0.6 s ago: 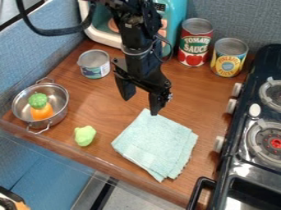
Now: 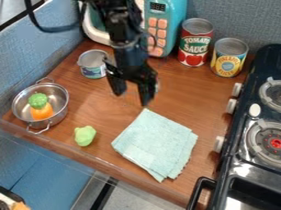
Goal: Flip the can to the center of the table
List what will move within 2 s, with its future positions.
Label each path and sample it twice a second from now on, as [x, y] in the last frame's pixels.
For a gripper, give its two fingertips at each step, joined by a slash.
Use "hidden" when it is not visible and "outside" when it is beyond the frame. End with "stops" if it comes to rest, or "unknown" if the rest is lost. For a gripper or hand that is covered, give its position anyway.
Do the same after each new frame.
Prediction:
black robot gripper: [118, 95]/[144, 105] [97, 64]/[121, 72] [89, 50]/[111, 57] [95, 61]/[117, 67] [104, 66]/[126, 73]

